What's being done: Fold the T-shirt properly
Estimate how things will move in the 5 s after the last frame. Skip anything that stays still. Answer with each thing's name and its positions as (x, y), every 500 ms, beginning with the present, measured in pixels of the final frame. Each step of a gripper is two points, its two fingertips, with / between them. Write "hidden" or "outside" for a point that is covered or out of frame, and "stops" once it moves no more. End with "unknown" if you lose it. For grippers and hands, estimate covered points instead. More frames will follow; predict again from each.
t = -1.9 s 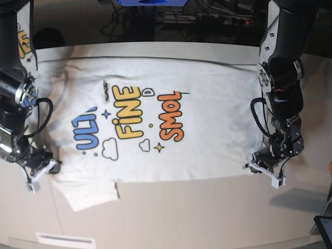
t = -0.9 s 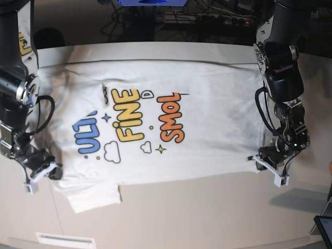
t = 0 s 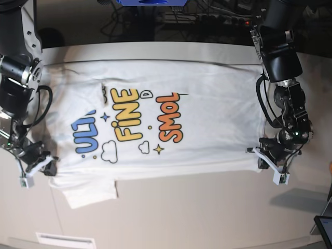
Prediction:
white printed T-shirt: (146, 122) (146, 119) (146, 113) (146, 107) (145, 104) (146, 102) stops
robot's left gripper: (259, 163)/(258, 163) (259, 158)/(258, 158) (259, 148)/(258, 148) (260, 138)/(259, 138) (263, 129)/(262, 128) (265, 119)/(263, 118) (287, 141)/(272, 136) (300, 133)/(285, 130) (303, 133)/(287, 131) stops
robot's right gripper: (53, 175)/(52, 175) (47, 171)/(46, 171) (45, 164)/(44, 164) (45, 151)/(43, 151) (45, 145)/(44, 145) (51, 139)/(44, 140) (37, 152)/(21, 154) (64, 177)/(48, 179) (80, 175)/(64, 177) (82, 174)/(65, 175) (79, 172)/(79, 172)

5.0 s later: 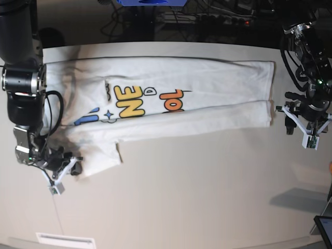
robot's left gripper: (302, 131)/(287, 128) (302, 132)/(286, 129) (302, 132)/(286, 129) (300, 126)/(285, 124) (291, 127)/(276, 124) (292, 127)/(278, 124) (292, 126)/(278, 122) (292, 126)/(277, 122) (293, 129)/(278, 125) (292, 128)/(278, 124) (275, 139)/(260, 133)
robot's right gripper: (79, 172)/(79, 172) (79, 165)/(78, 165) (68, 155)/(67, 155) (68, 130)/(67, 130) (65, 119)/(64, 119) (59, 107)/(58, 108) (56, 102)/(55, 103) (55, 93)/(54, 93) (56, 86)/(55, 86) (55, 80)/(43, 87) (31, 95)/(17, 97)

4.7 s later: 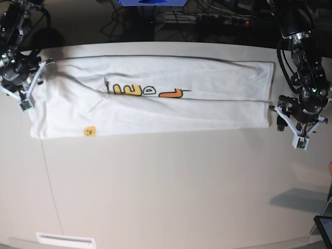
white printed T-shirt: (147, 95) (146, 95) (146, 95) (146, 95) (143, 100) (130, 106) (121, 107) (119, 103) stops
robot's left gripper: (292, 128)/(278, 124) (268, 138)/(253, 132) (246, 109)/(245, 109) (240, 105)/(240, 105) (218, 105)/(217, 105) (189, 109)/(189, 109) (177, 106)/(177, 106) (190, 104)/(190, 104) (214, 112)/(214, 112) (274, 93)/(263, 92) (281, 94)/(265, 93)
robot's right gripper: (41, 82)/(28, 86) (35, 96)/(21, 98) (37, 96)/(37, 96) (51, 92)/(50, 92) (51, 94)/(50, 94) (40, 101)/(39, 101) (25, 106)/(25, 106) (24, 107)/(24, 107) (25, 105)/(25, 105) (26, 106)/(25, 106) (29, 104)/(23, 104)

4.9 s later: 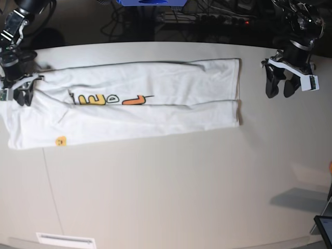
white printed T-shirt: (118, 102) (118, 102) (118, 102) (118, 102) (118, 102) (118, 102) (118, 102) (120, 101) (115, 102) (104, 104) (96, 104)
robot's left gripper: (281, 92)/(266, 92) (278, 85)/(264, 85) (269, 87)/(251, 86) (240, 101)/(225, 100) (232, 104)/(217, 102) (229, 105)/(221, 105) (228, 103)/(222, 103) (224, 100)/(223, 100) (219, 112)/(218, 112) (173, 123)/(172, 122) (150, 124)/(149, 123)
robot's right gripper: (29, 104)/(23, 104) (26, 109)/(19, 109) (16, 119)/(9, 120) (13, 120)/(5, 121) (13, 120)/(5, 120) (15, 118)/(7, 118) stops

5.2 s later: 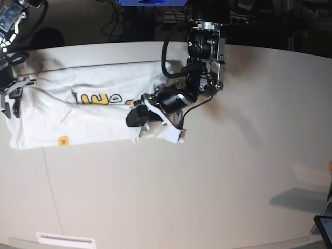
robot's left gripper: (129, 121)/(128, 121) (114, 123)/(113, 123) (114, 120)/(113, 120) (108, 124)/(106, 124) (108, 129)/(107, 129) (105, 129)/(98, 128) (82, 151)/(75, 151) (133, 152)/(133, 152) (233, 131)/(233, 131) (249, 113)/(249, 113) (248, 102)/(247, 102)
robot's right gripper: (16, 116)/(9, 116) (16, 116)/(9, 116) (16, 116)/(9, 116) (19, 115)/(11, 115) (18, 115)/(11, 115) (19, 115)/(11, 115) (19, 114)/(12, 114) (33, 117)/(26, 119) (96, 93)/(96, 93) (139, 86)/(138, 87) (145, 95)/(133, 108)

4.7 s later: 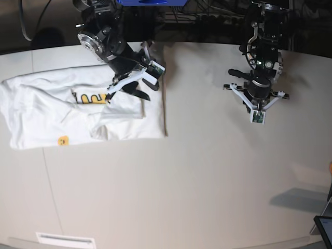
robot's left gripper: (248, 108)/(248, 108) (248, 102)/(247, 102) (248, 102)/(247, 102) (248, 101)/(247, 101) (247, 101)/(247, 101) (247, 101)/(247, 101) (248, 99)/(248, 99) (248, 101)/(247, 101) stops
robot's right gripper: (151, 92)/(144, 100) (143, 94)/(132, 107) (138, 92)/(127, 104) (136, 90)/(131, 94) (133, 96)/(132, 96) (107, 103)/(107, 104) (106, 96)/(100, 99) (134, 99)/(122, 108) (136, 107)/(125, 115) (136, 107)/(125, 115) (123, 115)/(121, 116)

